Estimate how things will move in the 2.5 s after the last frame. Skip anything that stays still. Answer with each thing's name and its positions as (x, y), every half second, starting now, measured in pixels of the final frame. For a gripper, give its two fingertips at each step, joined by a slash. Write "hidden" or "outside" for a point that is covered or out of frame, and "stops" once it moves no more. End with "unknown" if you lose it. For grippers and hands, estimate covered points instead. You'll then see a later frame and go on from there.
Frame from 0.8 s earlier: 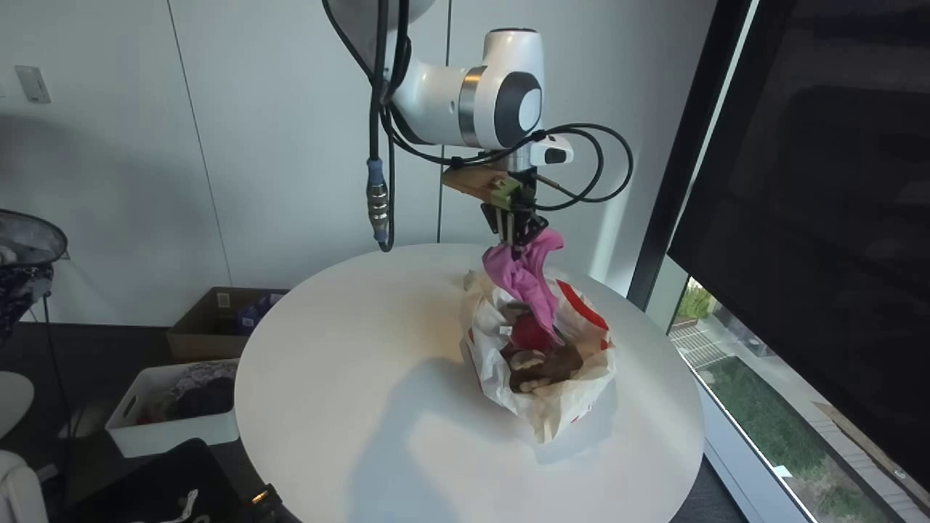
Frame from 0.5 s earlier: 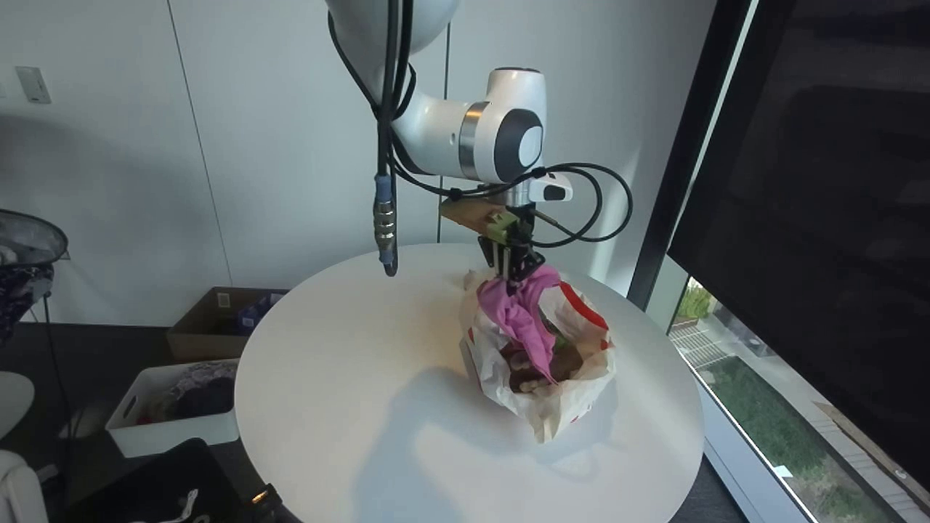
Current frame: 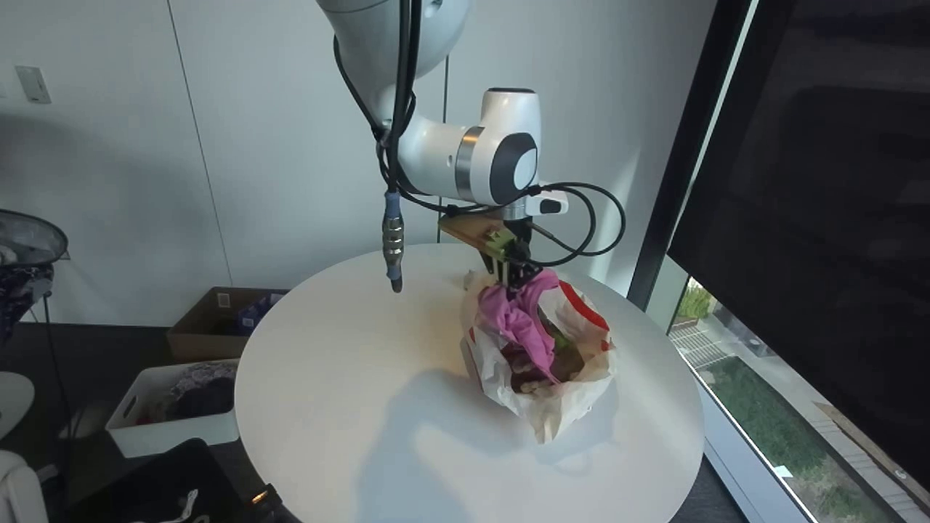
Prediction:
pink cloth: (520, 318) (527, 341) (530, 347) (531, 345) (533, 339) (534, 334)
gripper: (511, 299)/(506, 296) (514, 321)/(510, 318) (520, 334)/(515, 332) (523, 339)/(518, 337) (538, 313)/(515, 306) (552, 271)/(513, 263)

